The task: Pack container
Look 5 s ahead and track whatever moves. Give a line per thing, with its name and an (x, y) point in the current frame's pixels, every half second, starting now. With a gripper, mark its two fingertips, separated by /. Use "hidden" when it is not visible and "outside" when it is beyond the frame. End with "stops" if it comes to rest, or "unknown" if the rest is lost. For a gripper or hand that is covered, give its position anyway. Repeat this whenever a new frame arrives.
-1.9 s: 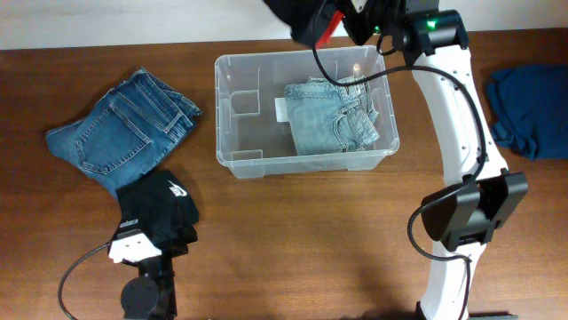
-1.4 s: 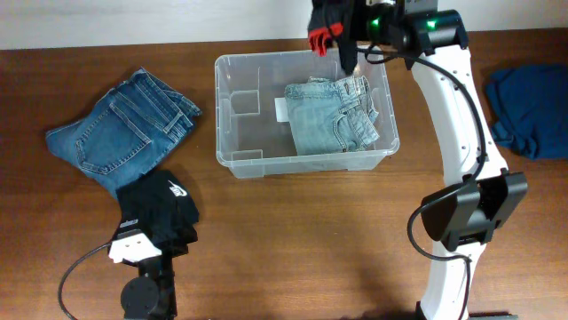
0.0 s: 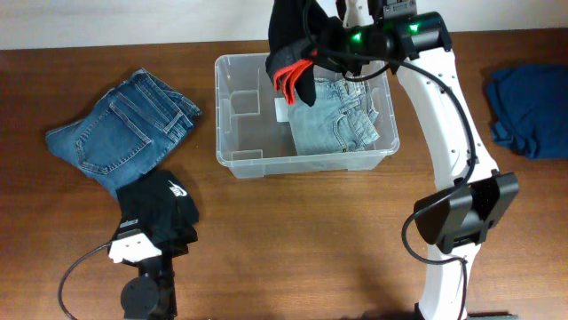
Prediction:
black garment with red trim: (295, 49) (302, 57) (296, 79) (304, 91) (315, 100) (323, 107) (329, 111) stops
right gripper: (307, 50)/(310, 41) (312, 57)/(314, 48) (305, 70)/(304, 61) (313, 78)/(311, 70) (325, 85)/(323, 77) (335, 91)/(333, 84) (347, 96)/(339, 83) (357, 98)/(343, 79) (359, 100)/(343, 82) (353, 116)/(340, 102) (350, 121)/(339, 109)

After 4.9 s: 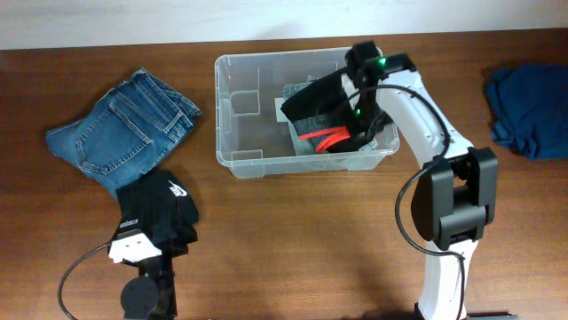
right gripper: (348, 130)/(337, 117) (357, 92)/(345, 78) (344, 113)/(334, 101) (349, 108)/(339, 96) (359, 104)/(349, 92) (354, 116)/(345, 106) (360, 96)/(351, 85) (357, 87)/(349, 76) (341, 103)/(333, 93) (329, 123)/(322, 114) (342, 107)/(337, 95)

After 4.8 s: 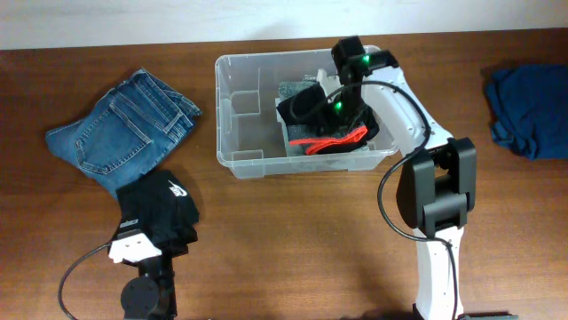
dark blue shirt: (534, 111) (534, 111) (534, 111) (534, 111) (534, 111) (534, 111) (534, 112) (530, 115) (518, 124) (506, 128) (498, 130)
right gripper: (328, 128)/(321, 119) (363, 77)/(360, 60) (415, 34)/(416, 12) outside outside outside outside (512, 122)/(512, 100) (504, 128)/(504, 107) (497, 130)/(497, 115) (493, 129)/(492, 119)

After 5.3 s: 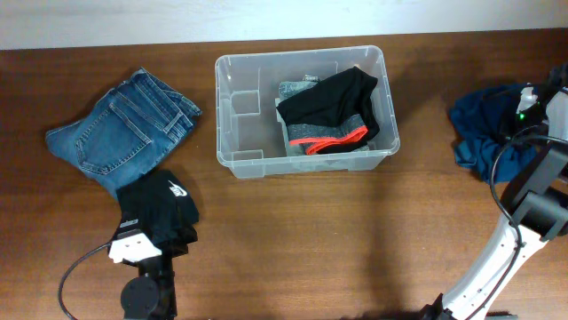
dark blue shirt: (497, 132) (493, 109) (489, 87) (428, 50) (361, 18) (296, 38) (255, 64) (257, 84) (257, 96) (264, 103) (263, 103)
right gripper: (492, 128)/(491, 120) (491, 104)/(491, 96) (490, 80)/(491, 71) (427, 47)/(428, 38) (361, 16)/(362, 8) (291, 39)/(292, 30) (247, 69)/(247, 60) (247, 85)/(247, 76) (250, 98)/(249, 89) (259, 114)/(256, 106) (257, 114)/(254, 106)

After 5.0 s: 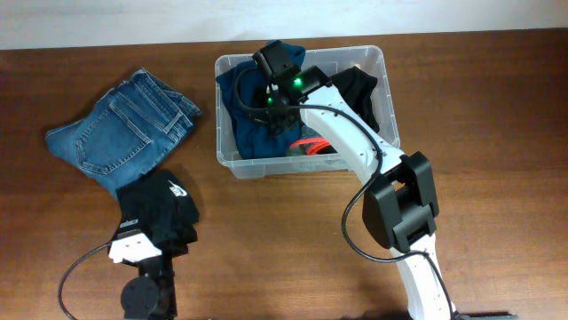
right gripper: (257, 114)/(254, 106) (257, 123)/(253, 115) (263, 130)/(248, 110) (257, 99)/(246, 76) (262, 86)/(254, 67) (269, 78)/(264, 64) (261, 96)/(256, 86) (257, 113)/(251, 104) (253, 92)/(249, 82) (258, 84)/(254, 73) (269, 98)/(265, 89)

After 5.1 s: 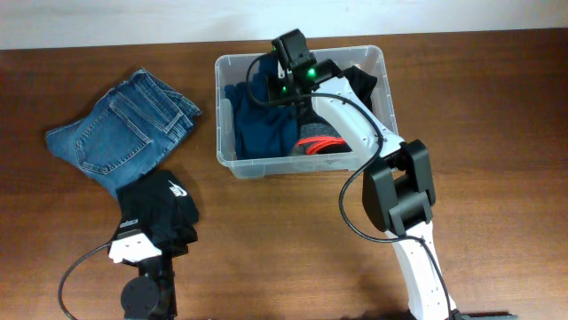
right gripper: (271, 101)/(267, 92) (272, 105)/(269, 96) (265, 89)/(263, 78) (261, 87)/(259, 76) (262, 89)/(259, 78) (263, 91)/(260, 80) (263, 107)/(259, 98) (266, 121)/(261, 113) (269, 131)/(263, 124) (270, 132)/(263, 125) (272, 142)/(266, 135)

